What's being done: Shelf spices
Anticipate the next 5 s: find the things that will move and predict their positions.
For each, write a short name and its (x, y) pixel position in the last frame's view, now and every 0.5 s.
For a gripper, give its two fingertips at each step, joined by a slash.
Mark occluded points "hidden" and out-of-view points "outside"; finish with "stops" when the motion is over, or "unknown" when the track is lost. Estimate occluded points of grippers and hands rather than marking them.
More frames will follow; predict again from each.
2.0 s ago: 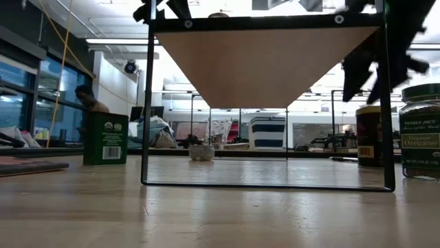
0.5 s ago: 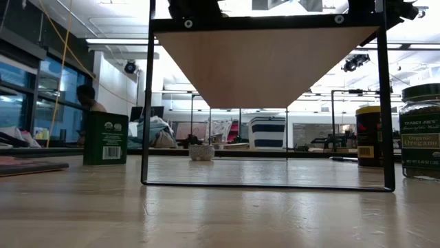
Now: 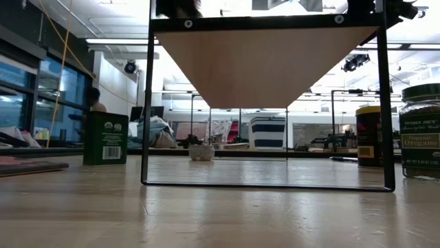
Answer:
saffron jar with cork lid: (177, 17) (58, 33) (77, 92) (80, 135) (77, 148) stops
wooden shelf with black frame: (258, 87) (258, 87) (258, 87) (258, 87) (258, 87) (258, 87) (258, 87) (258, 87) (258, 87) (244, 88) (227, 91)
robot's left gripper: (191, 26)/(194, 15) (74, 57)/(55, 36) (93, 138)/(79, 131) (87, 138)/(72, 123) (139, 45)/(147, 28) outside outside outside (216, 11)/(216, 11) (169, 37)/(169, 37) (146, 59)/(146, 59)
robot's right gripper: (342, 39)/(358, 45) (342, 39)/(358, 45) (343, 39)/(359, 46) (343, 40)/(359, 46) (327, 31)/(335, 35) (286, 73)/(286, 73) (287, 88)/(287, 88) (283, 96)/(283, 96) (278, 97)/(278, 97) (282, 96)/(282, 96) (306, 97)/(306, 97)

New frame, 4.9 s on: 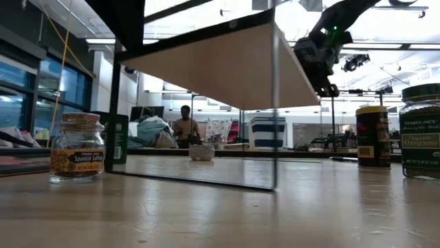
wooden shelf with black frame: (225, 90) (234, 96) (235, 96) (235, 83) (231, 87) (231, 95) (230, 99) (230, 99) (226, 99) (219, 99) (203, 98)
green rectangular spice tin: (105, 138) (105, 138) (105, 138) (105, 138) (63, 153) (63, 153) (63, 153) (63, 153) (63, 153) (63, 153) (49, 152)
robot's left gripper: (143, 56)/(143, 56) (156, 76)/(156, 76) (157, 74)/(157, 74) (155, 52)/(155, 52) (153, 53)/(153, 53) (139, 75)/(139, 75) (120, 51)/(120, 51) (113, 15)/(113, 15) outside outside (82, 42)/(82, 42)
robot's right gripper: (304, 98)/(304, 98) (312, 98)/(312, 98) (315, 98)/(315, 98) (319, 100)/(319, 100) (317, 101)/(317, 101) (324, 100)/(324, 100) (331, 89)/(331, 89) (344, 85)/(344, 85) (352, 89)/(352, 89) (345, 79)/(345, 79) (339, 68)/(339, 68)

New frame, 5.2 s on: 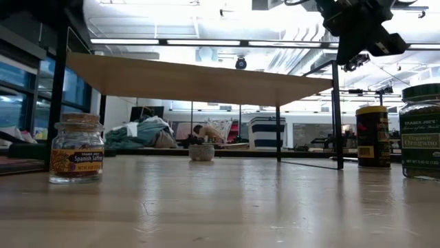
green rectangular spice tin: (44, 152) (42, 152) (37, 152) (37, 152) (30, 152) stops
robot's left gripper: (91, 49)/(91, 49) (108, 63)/(108, 63) (133, 69)/(133, 69) (128, 40)/(128, 40) (89, 71)/(89, 71) (102, 71)/(102, 71) (117, 73)/(117, 73) (98, 67)/(98, 67) (66, 87)/(66, 87) (83, 86)/(83, 86) (98, 78)/(98, 78)
robot's right gripper: (339, 66)/(339, 66) (337, 67)/(337, 67) (337, 61)/(337, 61) (342, 64)/(342, 64) (343, 64)/(343, 64) (341, 60)/(341, 60) (336, 63)/(336, 63) (348, 70)/(348, 70) (346, 71)/(346, 71) (327, 77)/(327, 77) (340, 78)/(340, 78)

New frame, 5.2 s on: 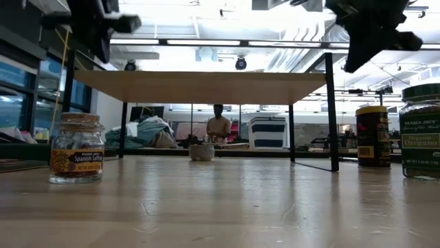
wooden shelf with black frame: (203, 102) (203, 102) (203, 102) (203, 102) (203, 102) (210, 103) (223, 105) (223, 105) (223, 105) (234, 105) (237, 105)
green rectangular spice tin: (30, 152) (30, 152) (30, 152) (30, 152) (30, 152) (30, 152) (30, 152) (30, 152) (30, 152) (80, 159) (173, 162)
robot's left gripper: (106, 62)/(106, 62) (92, 29)/(93, 28) (94, 2)/outside (80, 17)/(78, 4) (9, 92)/(9, 92) (70, 111)/(70, 111) (53, 105)/(53, 105) (37, 138)/(37, 138) (43, 149)/(43, 149) (92, 156)/(92, 156) (178, 59)/(178, 59)
robot's right gripper: (349, 72)/(349, 72) (362, 45)/(362, 45) (348, 26)/(348, 40) (357, 41)/(358, 52) (374, 40)/(374, 40) (365, 39)/(365, 39) (360, 38)/(360, 38) (354, 37)/(354, 37) (353, 37)/(353, 37) (350, 37)/(350, 37) (355, 35)/(355, 35)

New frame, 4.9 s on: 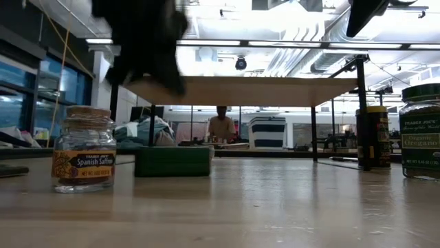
wooden shelf with black frame: (237, 105) (237, 105) (237, 105) (236, 105) (236, 107) (236, 107) (236, 107) (227, 107) (207, 107) (195, 107) (195, 107)
green rectangular spice tin: (173, 162) (176, 162) (231, 164) (286, 165) (291, 165) stops
robot's left gripper: (183, 96)/(183, 96) (122, 118)/(122, 118) (129, 171)/(129, 171) (253, 121)/(253, 121) (219, 37)/(219, 37) outside outside outside outside (203, 32)/(203, 32) (195, 91)/(195, 91)
robot's right gripper: (350, 37)/(350, 37) (366, 42)/(366, 42) (406, 56)/(406, 56) (379, 9)/(379, 9) (380, 38)/(380, 38) (365, 78)/(365, 78) (328, 97)/(328, 97) (302, 109)/(302, 109) (316, 88)/(316, 88) (356, 36)/(356, 36) (345, 81)/(345, 81)

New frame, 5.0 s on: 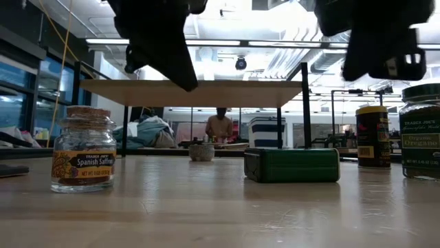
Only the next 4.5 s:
green rectangular spice tin: (291, 165) (291, 165) (291, 165) (291, 165) (291, 165) (280, 165) (258, 158) (304, 165) (318, 167) (319, 167)
oregano jar with green lid: (424, 132) (424, 132) (430, 132) stops
robot's left gripper: (195, 91)/(195, 91) (203, 104)/(203, 104) (214, 84)/(214, 84) (211, 137)/(211, 137) (228, 151)/(228, 151) (234, 151)/(234, 151) (256, 132)/(256, 132) (239, 41)/(239, 41) (221, 33)/(221, 33) (253, 132)/(253, 132)
robot's right gripper: (345, 81)/(345, 81) (326, 100)/(329, 103) (324, 74)/(325, 79) (312, 122)/(324, 134) (309, 129)/(327, 141) (295, 148)/(313, 161) (284, 140)/(284, 140) (293, 79)/(293, 79) (345, 79)/(345, 79) (340, 143)/(340, 143)

